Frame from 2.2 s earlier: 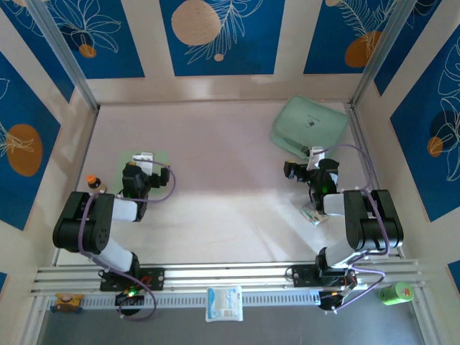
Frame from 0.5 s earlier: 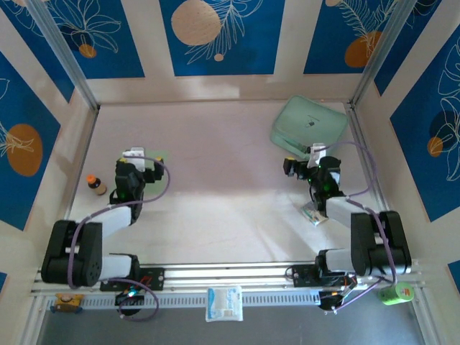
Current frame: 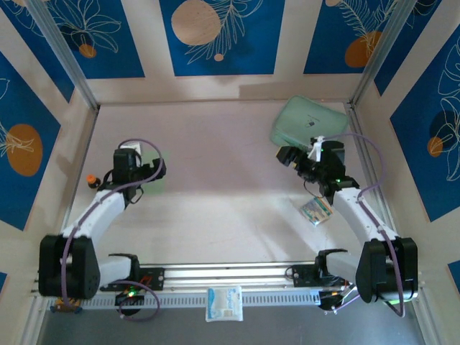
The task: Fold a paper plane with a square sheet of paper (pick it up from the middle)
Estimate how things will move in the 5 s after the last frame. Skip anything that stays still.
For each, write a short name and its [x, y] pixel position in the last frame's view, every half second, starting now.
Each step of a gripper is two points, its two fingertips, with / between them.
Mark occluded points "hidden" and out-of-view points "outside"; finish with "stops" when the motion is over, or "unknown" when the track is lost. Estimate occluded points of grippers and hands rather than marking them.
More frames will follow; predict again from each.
light green paper sheet: [141, 172] [141, 172] [150, 176] [172, 183] [195, 190] [190, 190] [196, 192] [222, 201] stops
robot's left gripper: [134, 169]/[159, 164] [144, 171]/[166, 164] [152, 180]/[173, 170] [194, 195]/[215, 188] [221, 189]/[245, 187] [191, 182]/[214, 181] [199, 191]/[220, 188] [228, 201]/[249, 197] [219, 188]/[243, 189] [213, 199]/[236, 202] [215, 199]/[238, 202]
robot's right gripper: [279, 153]/[294, 164] [253, 169]/[269, 177] [254, 173]/[271, 181] [267, 171]/[289, 179] [275, 168]/[294, 178] [269, 170]/[287, 180] [269, 171]/[287, 182] [269, 174]/[286, 187] [268, 177]/[286, 190] [266, 184]/[284, 198] [266, 186]/[285, 201]

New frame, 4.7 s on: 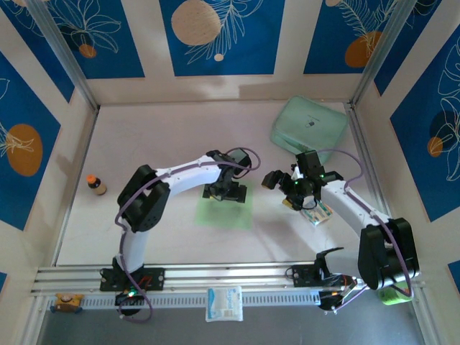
light green paper sheet: [225, 203] [225, 203] [225, 203] [226, 203] [228, 201] [231, 200] [244, 194] [251, 190] [252, 191] [246, 196] [240, 202]
robot's left gripper: [213, 197]/[237, 201] [214, 200]/[237, 203] [214, 201]/[238, 204] [214, 202]/[238, 204] [216, 202]/[237, 204] [219, 200]/[231, 201] [238, 191]/[248, 189] [244, 193]/[249, 189] [248, 195]/[253, 192] [238, 206]/[245, 202] [229, 203]/[242, 200]
robot's right gripper: [265, 186]/[284, 201] [268, 185]/[286, 200] [270, 184]/[288, 200] [270, 184]/[288, 200] [271, 183]/[288, 199] [278, 179]/[294, 197] [285, 180]/[300, 199] [281, 179]/[293, 196] [277, 176]/[288, 189] [274, 177]/[286, 190] [271, 181]/[283, 193]

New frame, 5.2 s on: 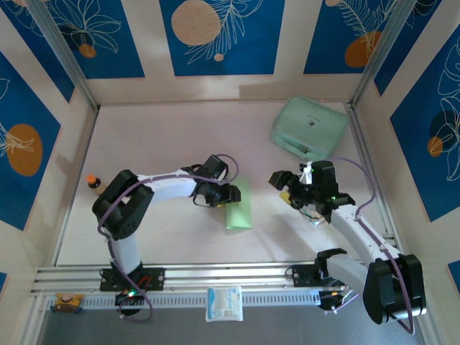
robot's right gripper: [269, 181]/[281, 194] [267, 181]/[279, 194] [267, 182]/[279, 194] [266, 183]/[279, 196] [266, 183]/[279, 196] [266, 184]/[279, 197] [265, 186]/[277, 198] [260, 198]/[262, 201] [246, 201]/[246, 201] stops

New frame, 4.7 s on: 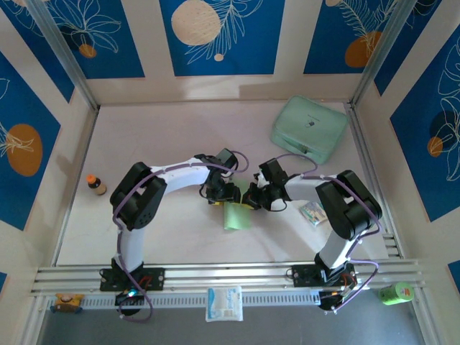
robot's left gripper: [221, 204]/[234, 204] [216, 199]/[231, 198] [229, 186]/[230, 186] [235, 195]/[235, 194] [229, 201]/[229, 201] [228, 201]/[228, 201] [227, 194]/[228, 194] [227, 187]/[228, 187] [226, 188]/[226, 187] [226, 183]/[227, 183] [224, 183]/[225, 183]

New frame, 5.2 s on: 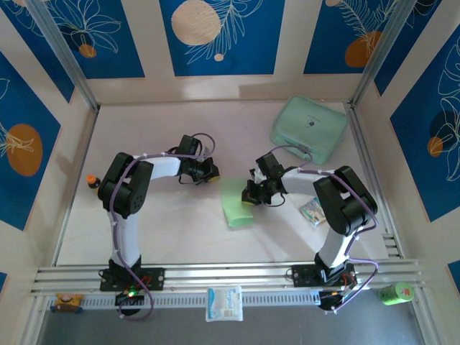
robot's left gripper: [218, 177]/[219, 176] [216, 173]/[216, 173] [234, 197]/[234, 197] [230, 209]/[230, 209] [233, 208]/[233, 208] [230, 218]/[230, 217] [231, 217]/[232, 217] [231, 224]/[232, 224] [225, 227]/[226, 227] [218, 196]/[220, 195] [229, 182]/[232, 181]
robot's right gripper: [244, 201]/[245, 201] [245, 201]/[245, 201] [246, 201]/[246, 201] [246, 201]/[246, 201] [246, 201]/[246, 201] [246, 201]/[246, 201] [246, 201]/[246, 201] [246, 201]/[246, 201] [246, 202]/[246, 202] [248, 197]/[248, 198] [256, 211]/[259, 212]

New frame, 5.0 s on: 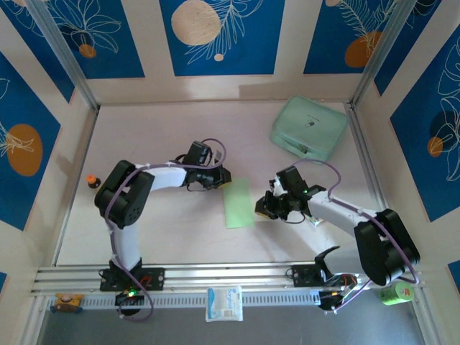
robot's right gripper: [256, 211]/[259, 212] [253, 217]/[259, 220] [252, 220]/[258, 224] [249, 220]/[256, 224] [245, 216]/[252, 221] [247, 216]/[254, 220] [246, 215]/[253, 220] [243, 211]/[250, 215] [241, 207]/[249, 212] [239, 199]/[246, 205] [244, 204]/[245, 205]

